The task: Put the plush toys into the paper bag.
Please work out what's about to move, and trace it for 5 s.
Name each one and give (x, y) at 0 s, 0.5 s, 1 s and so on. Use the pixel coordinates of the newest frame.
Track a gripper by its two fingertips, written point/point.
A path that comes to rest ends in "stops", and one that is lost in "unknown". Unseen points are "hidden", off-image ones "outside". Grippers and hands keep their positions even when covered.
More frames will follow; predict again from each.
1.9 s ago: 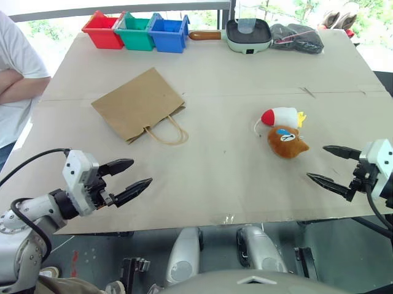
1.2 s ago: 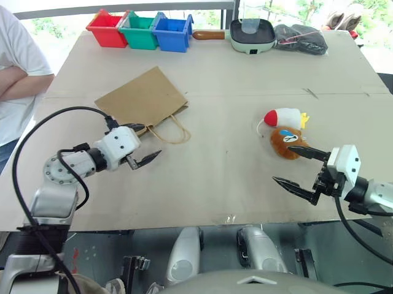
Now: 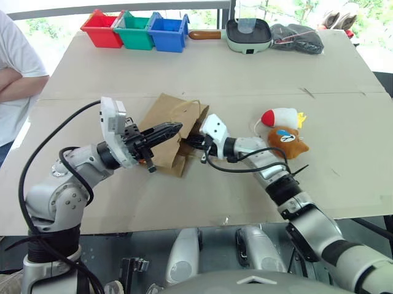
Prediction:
brown paper bag: (170, 134) (165, 136) (163, 125) (166, 129) (168, 124) (168, 123) (168, 124) (166, 129) (166, 132) (167, 131) (169, 132)
brown bear plush toy: (287, 142) (287, 142) (287, 142) (287, 142) (287, 142) (254, 127) (213, 108) hidden (184, 133) stops
red and white rocket plush toy: (283, 118) (283, 118) (283, 118) (283, 118) (283, 118) (283, 118) (283, 118) (283, 118) (283, 118) (282, 117) (263, 111)
left gripper: (181, 123)/(182, 125) (143, 91)/(145, 93) (119, 67)/(122, 68) (142, 81)/(144, 83) (158, 87)/(160, 89) (167, 88)/(169, 90) (174, 90)/(176, 92) (177, 92)/(179, 94) (174, 95)/(176, 97) (169, 96)/(171, 98) (177, 94)/(179, 96)
right gripper: (182, 138)/(181, 141) (175, 144)/(174, 147) (181, 136)/(180, 141) (197, 120)/(186, 141) (252, 119)/(233, 142) (241, 112)/(226, 130) (212, 103)/(204, 115) (185, 114)/(183, 129) (197, 115)/(195, 141) (276, 102)/(261, 121) (262, 107)/(258, 119)

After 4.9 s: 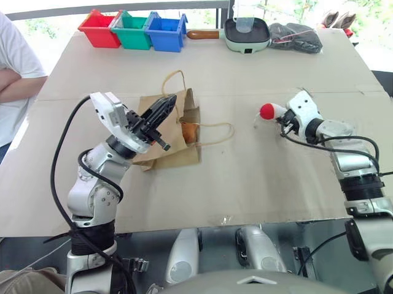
brown paper bag: (166, 131) (179, 135) (194, 128) (212, 118) (211, 121) (209, 125) (209, 127) (209, 125) (206, 124) stops
brown bear plush toy: (185, 133) (192, 128) hidden hidden (218, 127) (218, 130) (218, 132) (219, 131) (218, 129) (215, 129) (214, 129)
red and white rocket plush toy: (279, 112) (199, 108) (223, 107) (249, 99) (229, 107) (216, 119) (209, 126) (206, 125) (202, 123) stops
left gripper: (174, 94)/(176, 96) (187, 91)/(189, 94) (199, 67)/(201, 70) (204, 50)/(206, 52) (174, 90)/(177, 91) (166, 101)/(169, 103) (163, 104)/(166, 106) (157, 103)/(160, 104) (150, 99)/(153, 101) stops
right gripper: (278, 107)/(274, 119) (196, 105)/(192, 118) (221, 104)/(217, 116) (251, 97)/(246, 107) (236, 99)/(233, 112) (212, 112)/(217, 131) (217, 111)/(222, 138) (253, 109)/(249, 127) (260, 130)/(258, 131) (277, 127)/(274, 128) (262, 121)/(259, 123)

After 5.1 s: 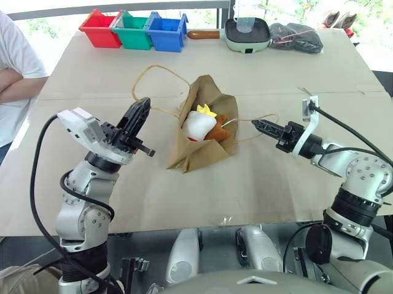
brown paper bag: (204, 126) (193, 109) (204, 117) (173, 102) (174, 100) (178, 100) (184, 105) (189, 102) (190, 116) stops
brown bear plush toy: (214, 129) (210, 111) (220, 126) (184, 103) (188, 107) (191, 111) hidden (204, 105) (202, 118) (201, 123) (199, 121)
red and white rocket plush toy: (200, 124) (192, 106) (201, 118) (168, 99) (168, 99) (171, 102) hidden (188, 105) (187, 117) (186, 121) (184, 120)
left gripper: (148, 97)/(150, 99) (133, 64)/(135, 66) (154, 86)/(156, 88) (119, 57)/(121, 59) (120, 57)/(122, 59) (124, 61)/(126, 62) (119, 60)/(121, 62) (121, 52)/(123, 54) (144, 75)/(147, 77) (145, 85)/(147, 87) (137, 107)/(145, 115)
right gripper: (254, 120)/(251, 121) (239, 59)/(235, 62) (237, 83)/(226, 94) (274, 37)/(269, 41) (237, 78)/(227, 86) (206, 80)/(198, 86) (247, 16)/(242, 18) (241, 30)/(236, 32) (210, 71)/(207, 76) (218, 76)/(208, 100) (224, 115)/(218, 134)

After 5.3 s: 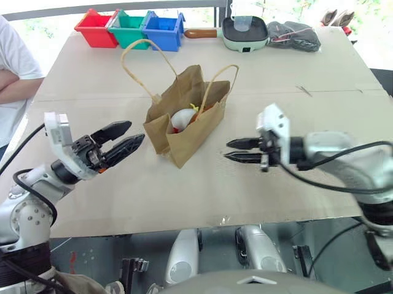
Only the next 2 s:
brown paper bag: (187, 116) (191, 115) (195, 113) (212, 116) (225, 123)
left gripper: (131, 123)/(145, 135) (146, 123)/(163, 132) (161, 121)/(184, 125) (172, 113)/(184, 116) (188, 112)/(196, 124)
right gripper: (226, 145)/(223, 156) (205, 143)/(204, 148) (189, 137)/(189, 142) (277, 132)/(264, 155) (299, 132)/(280, 159)

